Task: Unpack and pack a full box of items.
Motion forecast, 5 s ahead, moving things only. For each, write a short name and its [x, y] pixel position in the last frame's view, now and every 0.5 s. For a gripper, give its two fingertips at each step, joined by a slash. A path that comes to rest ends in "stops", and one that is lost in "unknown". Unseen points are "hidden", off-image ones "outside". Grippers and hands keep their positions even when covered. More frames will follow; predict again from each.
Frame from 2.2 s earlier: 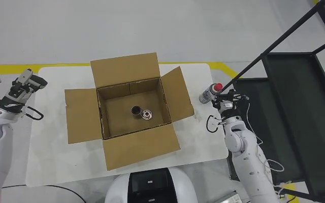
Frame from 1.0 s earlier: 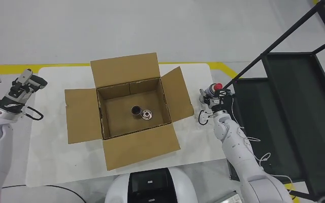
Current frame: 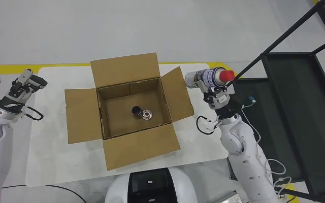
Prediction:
spray can with red cap: [208, 78] [153, 90] [140, 98] [132, 102] [123, 108] [118, 114] [117, 116] [117, 116] [119, 116] [122, 115] [125, 115]
robot's left gripper: [43, 76]/[28, 71] [43, 76]/[28, 71] [43, 76]/[28, 71] [43, 76]/[28, 71] [43, 76]/[28, 71] [43, 76]/[28, 71] [43, 76]/[28, 71] [43, 76]/[28, 71] [44, 88]/[41, 83] [68, 90]/[68, 86] [82, 81]/[75, 82]
robot's right gripper: [198, 79]/[212, 71] [145, 93]/[155, 84] [132, 99]/[143, 93] [131, 101]/[141, 94] [113, 110]/[125, 105] [110, 115]/[122, 111] [106, 118]/[127, 111] [92, 111]/[115, 103] [128, 114]/[140, 103] [168, 87]/[176, 83] [187, 83]/[194, 84]

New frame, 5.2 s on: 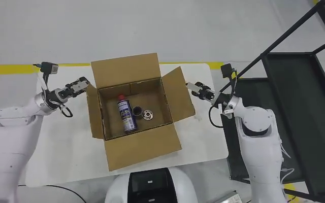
brown cardboard box: [137, 110] [138, 110] [136, 110] [136, 110] [136, 110] [136, 110] [135, 109] [133, 102] stops
robot's left gripper: [91, 81]/[86, 84] [108, 86]/[107, 88] [108, 87]/[108, 89] [105, 88]/[105, 89] [106, 87]/[105, 90] [77, 76]/[61, 76] [66, 71]/[48, 72] [63, 71]/[45, 71] [66, 75]/[51, 75] [67, 74]/[58, 71] [70, 61]/[69, 59]
robot's right gripper: [187, 85]/[193, 88] [183, 86]/[192, 91] [149, 104]/[158, 102] [134, 108]/[150, 108] [134, 109]/[147, 108] [172, 111]/[179, 113] [169, 132]/[178, 136] [171, 134]/[166, 133] [154, 115]/[157, 117] [147, 117]/[154, 117] [147, 118]/[154, 117]

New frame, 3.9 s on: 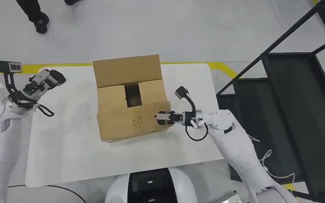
brown cardboard box: [133, 99] [133, 99] [133, 99] [133, 99] [133, 99] [133, 99] [134, 101] [134, 106] [135, 109] stops
robot's left gripper: [63, 73]/[46, 72] [66, 75]/[53, 74] [70, 62]/[66, 60] [70, 59]/[70, 58] [76, 61]/[80, 60] [92, 61]/[103, 64] [102, 62]/[110, 66] [102, 67]/[106, 75] [105, 76]/[105, 88] [105, 76]/[105, 88] [103, 73]/[103, 83]
robot's right gripper: [156, 116]/[158, 118] [148, 117]/[155, 117] stops

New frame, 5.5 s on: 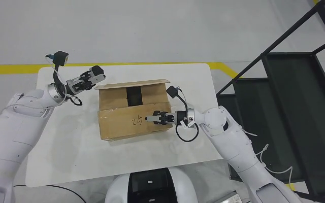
robot's left gripper: [103, 71]/[104, 78] [111, 89]/[114, 101] [114, 100]/[116, 113] [109, 107]/[110, 116] [105, 108]/[107, 113] [105, 108]/[107, 113] [108, 112]/[109, 112] [107, 111]/[107, 104] [107, 111]/[107, 101] stops
robot's right gripper: [146, 119]/[153, 118] [147, 117]/[155, 116] [148, 110]/[159, 112] [151, 109]/[162, 110] [158, 109]/[167, 110] [160, 109]/[169, 110] [160, 109]/[169, 110] [160, 109]/[169, 110] [160, 109]/[169, 110] [167, 103]/[174, 107] [171, 107]/[179, 115]

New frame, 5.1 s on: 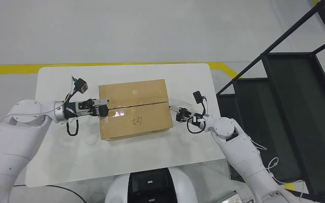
clear tape strip: hidden hidden hidden [172, 102] [171, 99] [169, 97] [167, 95] [165, 91] [163, 89] [159, 94] [155, 98]
robot's right gripper: [170, 106]/[177, 116] [167, 99]/[171, 107] [174, 95]/[170, 103] [176, 94]/[171, 100] [174, 97]/[171, 97] [161, 99]/[162, 99] [162, 94]/[165, 94] [159, 95]/[163, 93] [159, 89]/[159, 89] [154, 96]/[154, 96] [146, 102]/[146, 102]

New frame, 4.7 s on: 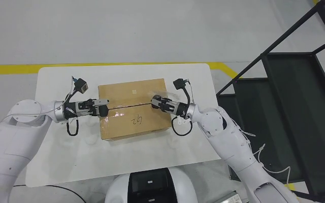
clear tape strip: [157, 96] [154, 98] [151, 100] [150, 100] [149, 97] [151, 91] [154, 86] [154, 87] [145, 93] [137, 98] [136, 100]
robot's right gripper: [150, 101]/[150, 101] [145, 102]/[145, 102] [143, 102]/[144, 102] [141, 100]/[153, 100] [143, 92]/[156, 94] [149, 85]/[153, 86] [152, 85]/[152, 85] [154, 85]/[154, 85] [139, 96]/[139, 96] [131, 103]/[131, 103] [129, 105]/[129, 105]

